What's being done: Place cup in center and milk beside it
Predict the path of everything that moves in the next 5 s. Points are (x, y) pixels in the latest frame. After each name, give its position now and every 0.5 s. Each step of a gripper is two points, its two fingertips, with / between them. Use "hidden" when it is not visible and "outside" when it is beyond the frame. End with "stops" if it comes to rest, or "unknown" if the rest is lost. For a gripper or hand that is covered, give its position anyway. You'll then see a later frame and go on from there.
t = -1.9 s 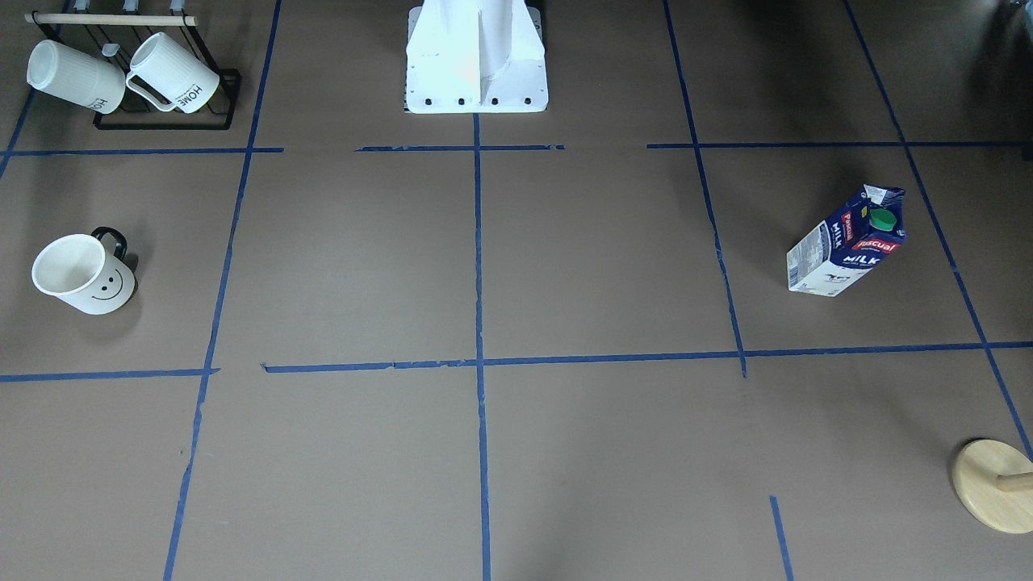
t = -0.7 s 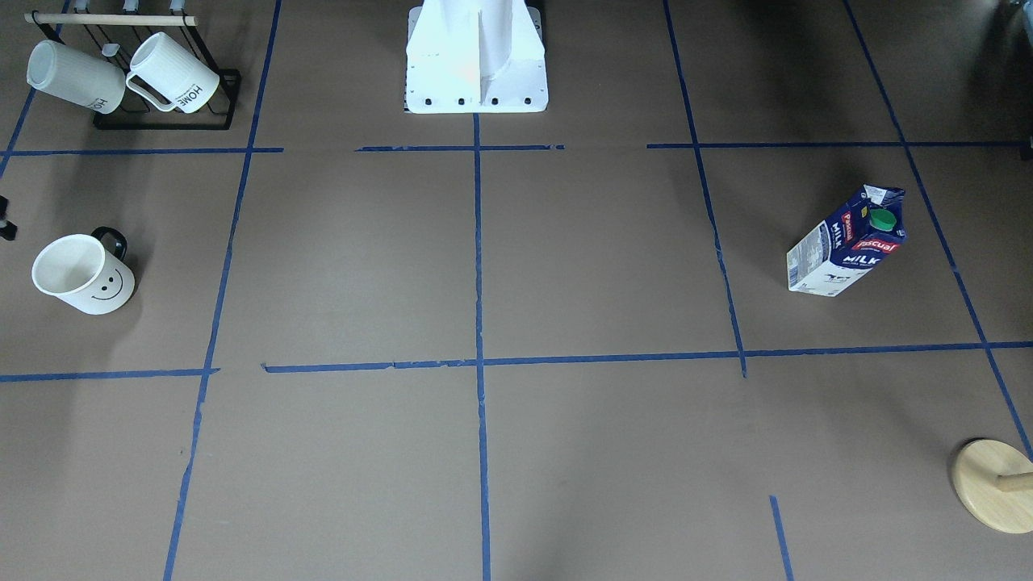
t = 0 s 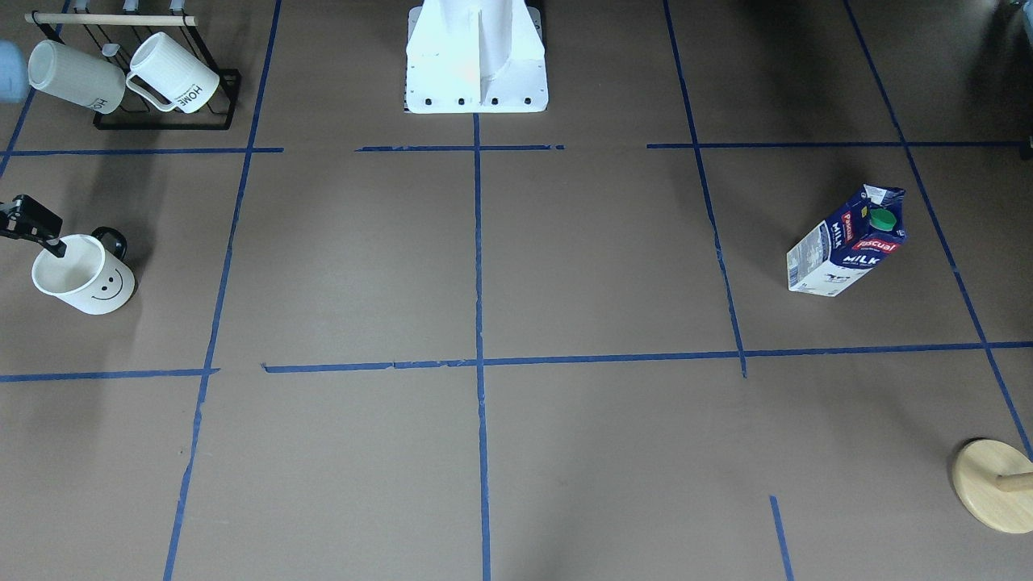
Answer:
white smiley mug with black handle: (87, 271) (87, 271) (88, 271) (97, 266) (187, 288) (316, 289) (433, 287) (447, 289) stops
robot's left gripper: outside/(1026, 153) outside/(1026, 153) outside/(1026, 154) outside/(1026, 154) outside/(1026, 154) outside/(1026, 154) outside/(1026, 153) outside/(1026, 153) outside/(1026, 153) outside/(1027, 156) outside
robot's right gripper: (64, 257)/outside (82, 265)/(19, 275) (83, 272)/(45, 278) (77, 275)/(74, 276) (157, 297)/(154, 297) (312, 296)/(309, 296) (417, 291)/(414, 291) (424, 292)/(422, 291) (431, 292)/(414, 291) (405, 289)/(344, 285) (222, 305)/(143, 313)

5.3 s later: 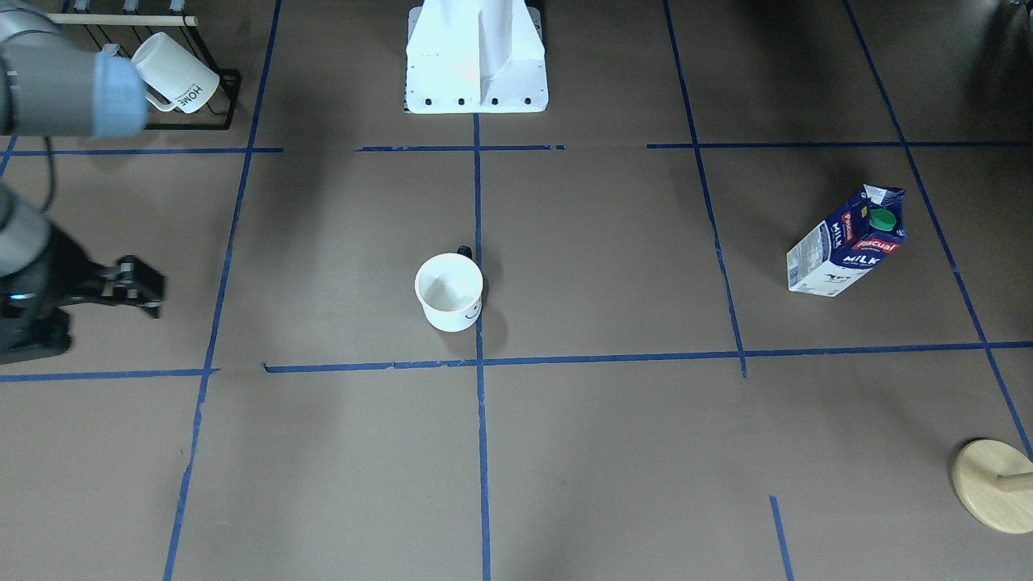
blue and white milk carton: (846, 244) (846, 244) (846, 244) (846, 244) (846, 244) (846, 244) (846, 244) (843, 244) (816, 243) (784, 241) (710, 248)
robot's left gripper: outside outside outside (1028, 197)/(959, 186) (938, 203)/(872, 192) (915, 209)/(851, 202) (903, 226)/(843, 218) (888, 239)/(839, 231) (863, 240)/(836, 235) (791, 235)/(761, 231) (615, 247)/(586, 247)
robot's right gripper: (104, 306)/(20, 322) outside outside stops

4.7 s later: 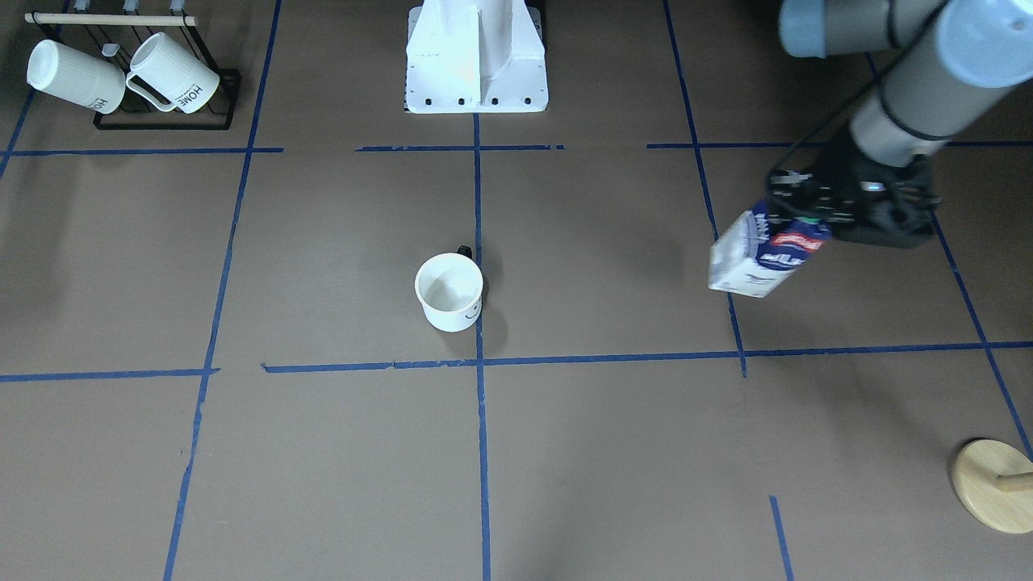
blue and white milk carton: (770, 240) (668, 253) (565, 265) (515, 271) stops
robot's left gripper: (715, 234)/(686, 233) (571, 256)/(542, 256) (536, 268)/(508, 268) (536, 269)/(500, 269) (553, 259)/(487, 258) (664, 241)/(593, 232) (917, 233)/(844, 212) outside/(996, 180) outside/(1023, 172) outside/(1029, 172) outside/(1031, 172)

